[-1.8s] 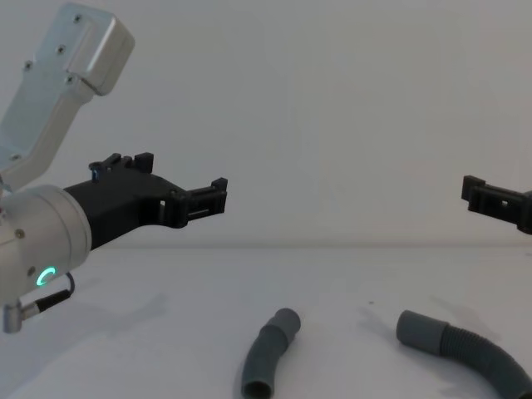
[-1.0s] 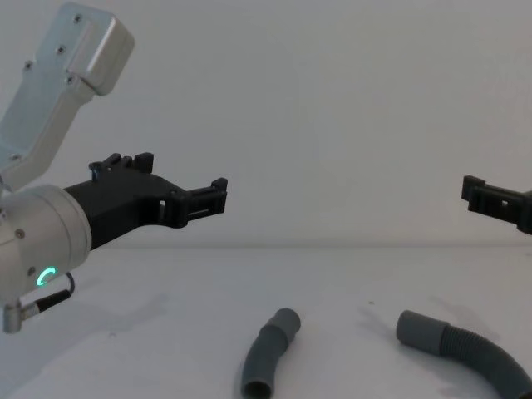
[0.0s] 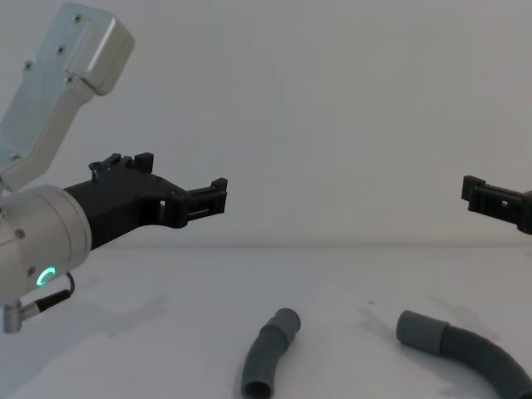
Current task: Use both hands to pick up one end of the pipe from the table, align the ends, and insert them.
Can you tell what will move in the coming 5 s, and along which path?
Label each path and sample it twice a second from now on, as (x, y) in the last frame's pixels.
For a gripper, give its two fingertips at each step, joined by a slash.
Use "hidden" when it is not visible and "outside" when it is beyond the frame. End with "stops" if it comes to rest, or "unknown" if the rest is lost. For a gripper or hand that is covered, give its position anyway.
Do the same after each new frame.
left gripper: (221, 191)/(145, 162) (221, 191)/(145, 162) (224, 193)/(149, 164) (239, 220)/(163, 196) (255, 248)/(179, 228) (282, 284)/(205, 264) (295, 305)/(219, 283) (307, 324)/(232, 301) (314, 339)/(240, 314) (317, 354)/(245, 329) (312, 358)/(251, 334)

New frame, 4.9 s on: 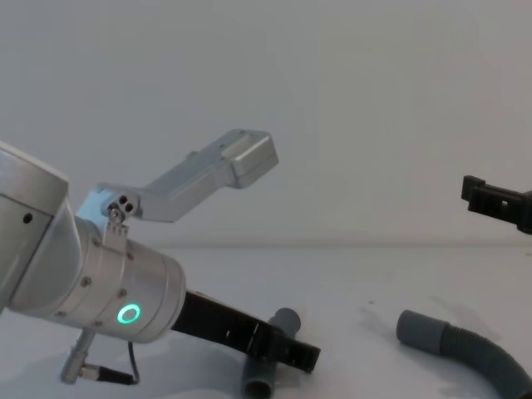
gray hose with white connector: (271, 349) (267, 350) (264, 350) stops
left gripper: (313, 359)/(249, 334) (306, 356)/(257, 336) (298, 352)/(264, 337) (291, 349)/(271, 338) stops
right gripper: (468, 189)/(530, 165) (467, 193)/(530, 169) (465, 198)/(530, 173) (464, 203)/(530, 177) (461, 259)/(529, 230) (469, 309)/(530, 277) (464, 322)/(529, 294) (454, 335)/(520, 308) (445, 347)/(512, 322) (443, 356)/(505, 332) (453, 358)/(501, 339)

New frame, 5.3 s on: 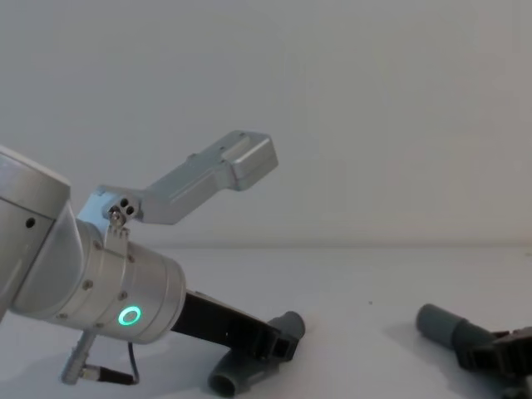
gray hose with white connector: (260, 351) (260, 351) (260, 351) (260, 351) (260, 351) (260, 342) (251, 294) (243, 246) (250, 218) (261, 213) (273, 221)
gray corrugated hose with cuff: (477, 344) (482, 341) (483, 341) (484, 341) (495, 288) (503, 229) (503, 218) (502, 206) (505, 176) (507, 199) (507, 248)
left gripper: (291, 349)/(271, 338) (291, 349)/(271, 338) (291, 349)/(271, 338) (291, 349)/(271, 338) (291, 349)/(271, 338) (291, 342)/(271, 328) (283, 298)/(262, 281) (274, 255)/(254, 234) (281, 231)/(261, 206) (290, 228)/(272, 201) (303, 237)/(287, 208)
right gripper: (463, 357)/(495, 342) (472, 352)/(497, 341) (473, 352)/(498, 341) (474, 352)/(499, 341) (487, 296)/(511, 283) (496, 239)/(520, 228) (495, 231)/(518, 216) (494, 222)/(517, 204) (497, 197)/(520, 177) (501, 225)/(522, 201) (505, 273)/(517, 244)

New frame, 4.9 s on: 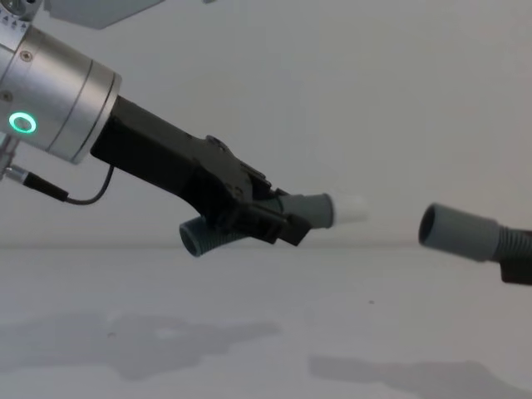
gray hose with white connector: (272, 219) (279, 233) (278, 240) (276, 248) (276, 253) (278, 253) (280, 253) (282, 254) (285, 255) (288, 257) (293, 260)
gray corrugated hose with cuff: (509, 246) (502, 255) (496, 258) (491, 260) (485, 263) (479, 267) (473, 271) (469, 272) (466, 270) (463, 271) (461, 273)
left gripper: (302, 234)/(285, 205) (309, 249)/(293, 219) (307, 257)/(292, 226) (304, 264)/(290, 233) (303, 269)/(290, 239) (305, 269)/(292, 239) (308, 269)/(294, 239) (310, 270)/(296, 240) (313, 272)/(299, 242) (316, 273)/(301, 243) (320, 276)/(306, 246)
right gripper: (507, 272)/(520, 243) (499, 278)/(507, 250) (493, 279)/(500, 252) (486, 281)/(493, 254) (480, 283)/(487, 256) (473, 286)/(480, 259) (467, 290)/(473, 263) (462, 290)/(468, 264) (458, 289)/(465, 263) (455, 290)/(462, 263) (454, 293)/(460, 266)

